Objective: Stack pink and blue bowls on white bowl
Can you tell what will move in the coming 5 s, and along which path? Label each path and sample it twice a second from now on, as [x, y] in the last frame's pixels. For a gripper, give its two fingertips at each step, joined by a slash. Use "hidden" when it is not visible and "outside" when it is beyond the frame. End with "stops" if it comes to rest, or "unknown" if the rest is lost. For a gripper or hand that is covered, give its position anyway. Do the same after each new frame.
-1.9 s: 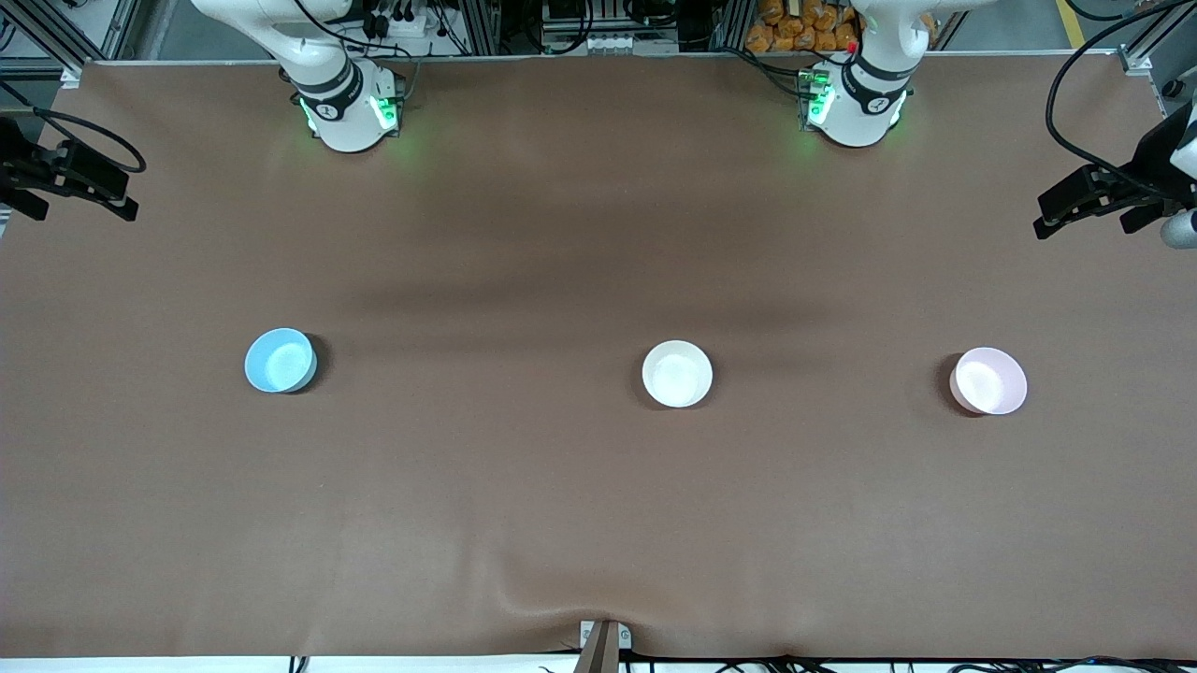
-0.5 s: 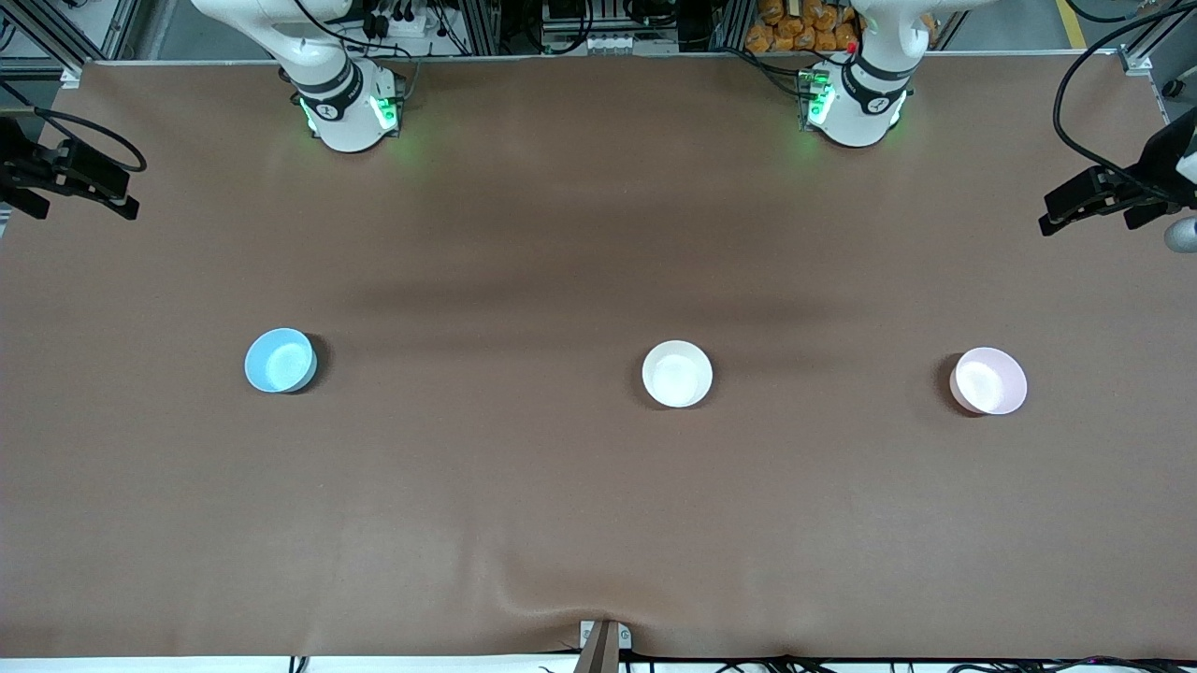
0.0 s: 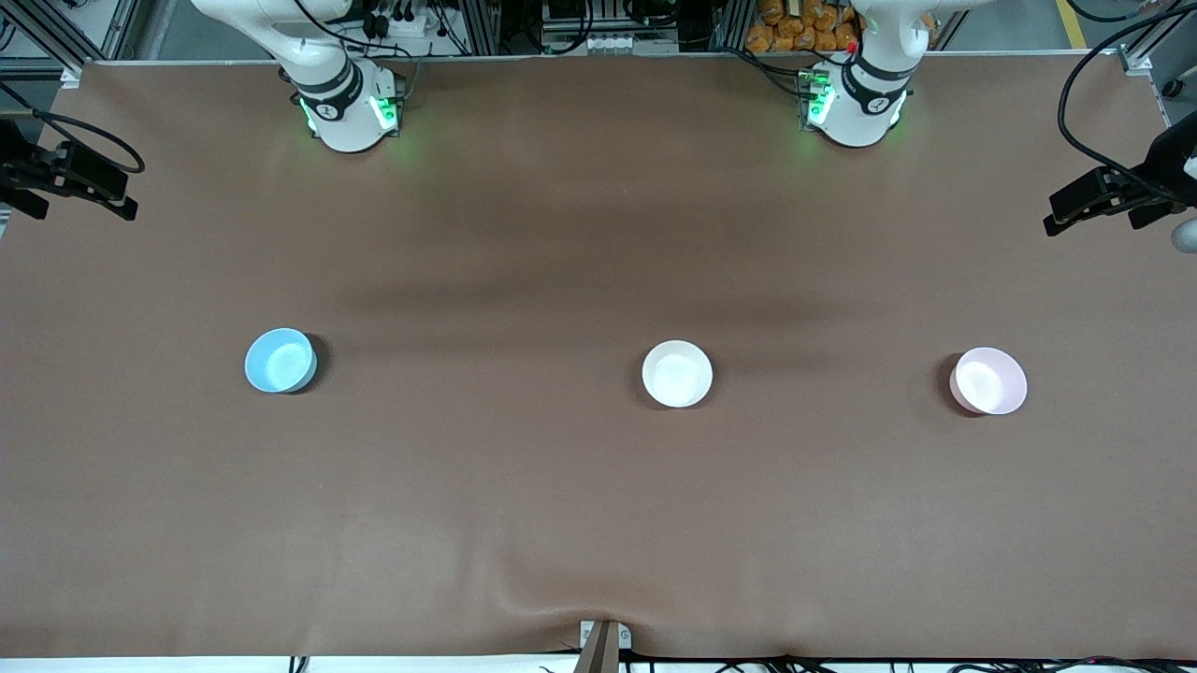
robot's left gripper: [1050, 230]/[1128, 223] [1049, 233]/[1126, 226] [1036, 258]/[1109, 250] [1008, 316]/[1073, 308] [984, 335]/[1043, 327] [979, 352]/[1034, 342] [981, 362]/[1033, 351] [983, 373]/[1033, 362] [1005, 374]/[1054, 365] [1009, 383]/[1054, 377] [1008, 382]/[1037, 378]

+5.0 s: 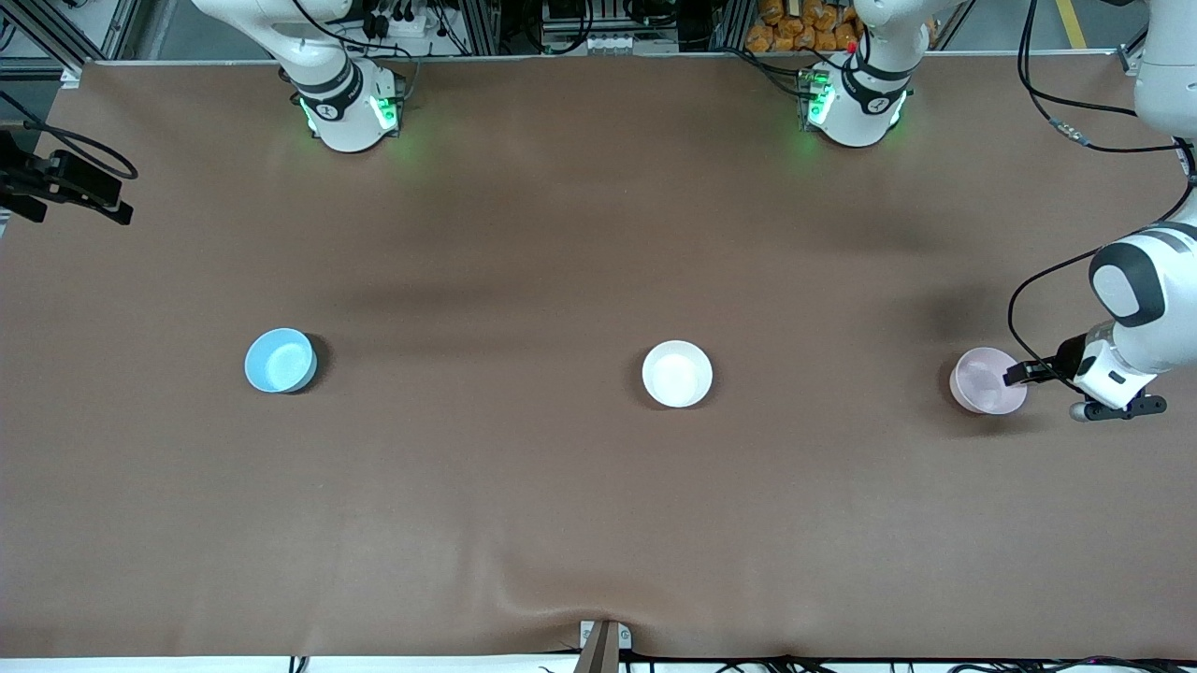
pink bowl: [988, 381] [988, 387] [958, 390] [854, 382] [750, 367] [688, 368] [674, 369] stops
robot's left gripper: [1008, 382]/[1037, 378] [1018, 381]/[1020, 381] [1006, 394]/[1007, 394] [880, 386]/[881, 386] [776, 371]/[777, 371] [701, 364]/[702, 364] [702, 363]/[703, 363] [703, 356]/[706, 356] [713, 372]/[749, 368] [843, 362]/[903, 344] [951, 341]/[1016, 321]
robot's right gripper: [46, 214]/[126, 216] [47, 213]/[127, 215] [49, 212]/[128, 214] [50, 212]/[129, 214] [51, 212]/[130, 214] [53, 212]/[132, 214] [53, 212]/[132, 214] [53, 213]/[132, 214] [50, 213]/[129, 215] [32, 235]/[106, 237] [99, 296]/[157, 301]

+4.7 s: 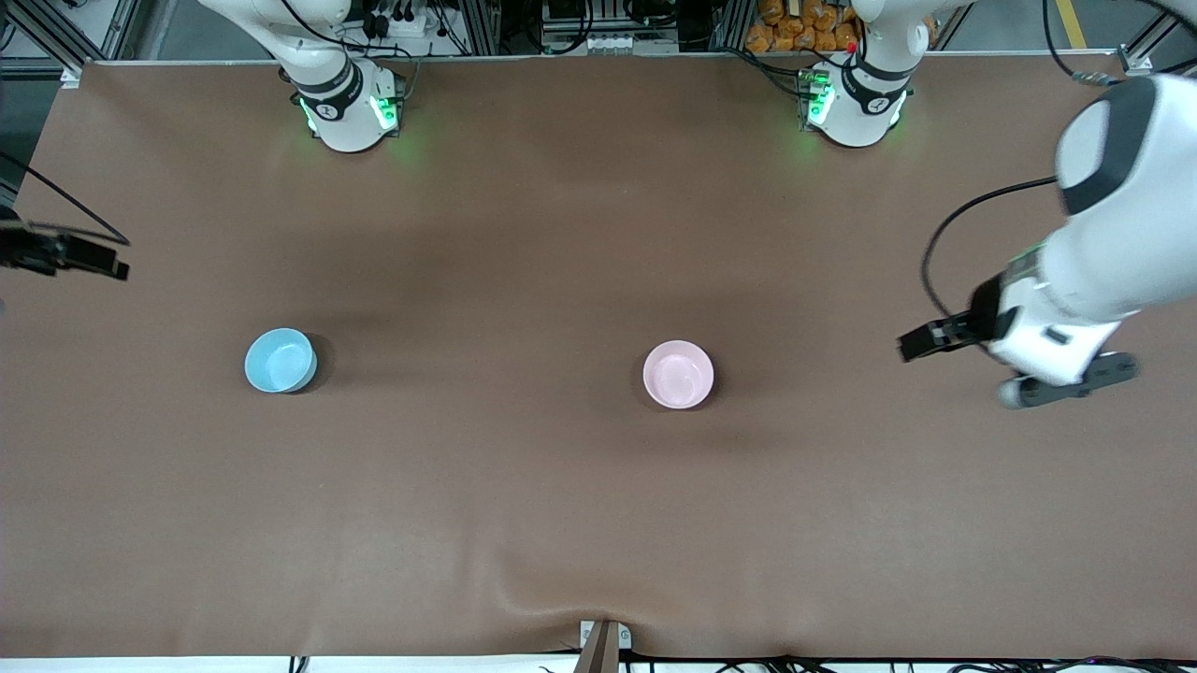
blue bowl: [281, 361] [281, 361] [280, 361] [280, 365] [279, 369] [291, 374] [357, 384] [422, 394] [489, 400] [559, 393] [629, 386]
robot's left gripper: [901, 355]/[964, 337] [974, 328]/[1041, 306] [1012, 312]/[1080, 286] [1034, 312]/[1109, 291] [1045, 299]/[1127, 286] [1061, 293]/[1144, 280] [1067, 286]/[1149, 272] [1066, 286]/[1148, 272] [1056, 286]/[1137, 273] [1052, 281]/[1133, 268] [1038, 293]/[1116, 280]
robot's right gripper: [56, 267]/[122, 271] [132, 317]/[186, 323] [185, 346]/[227, 350] [218, 365]/[247, 368] [230, 368]/[252, 370] [243, 371]/[244, 371] [268, 375]/[269, 375] [349, 389]/[350, 389] [474, 377]/[475, 377] [570, 374]/[571, 374] [624, 362]/[625, 363]

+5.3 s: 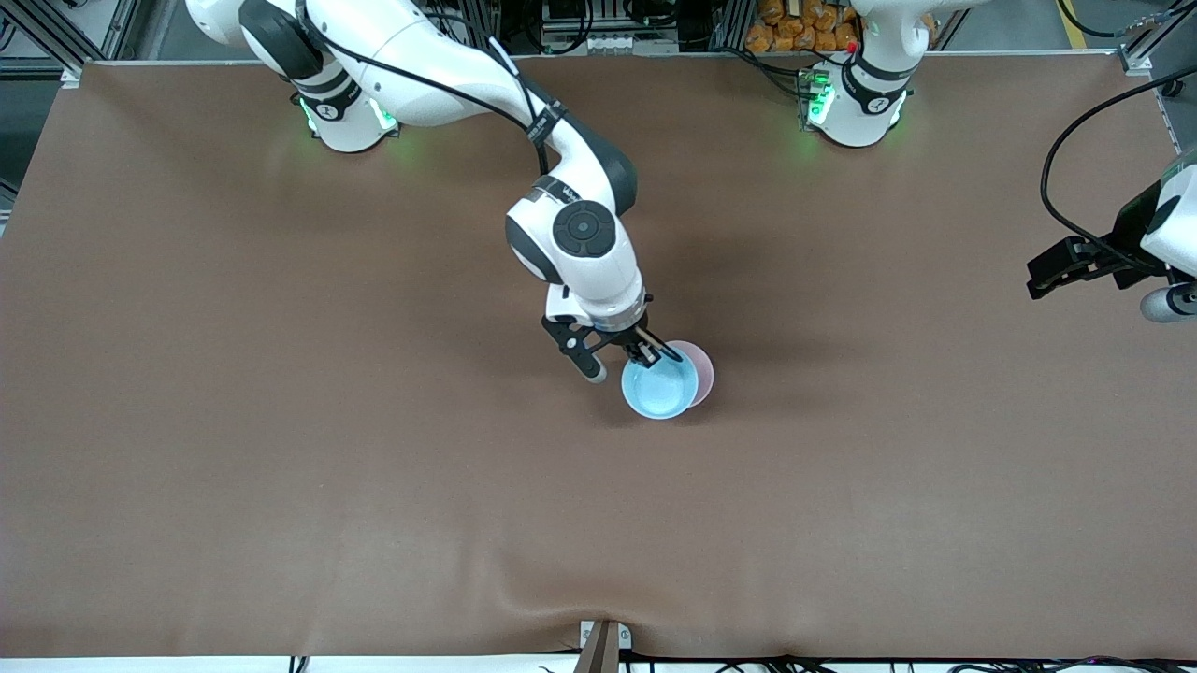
robot's left gripper: [1035, 292]/[1114, 282] [1035, 292]/[1114, 282] [1036, 290]/[1114, 280] [1034, 289]/[1113, 279] [1034, 289]/[1112, 279] [1033, 289]/[1112, 279] [1028, 289]/[1106, 279] [1017, 284]/[1095, 274] [1020, 281]/[1097, 272] [1015, 288]/[1091, 279] [992, 284]/[1067, 278]
robot's right gripper: [635, 357]/[636, 358] [648, 348]/[648, 348] [652, 350]/[652, 351] [651, 347]/[652, 348] [636, 338]/[659, 364] [580, 340]/[617, 380] [473, 367]/[517, 406] [332, 362]/[387, 388] [250, 351]/[317, 360] [112, 328]/[188, 326] [51, 246]/[133, 246]

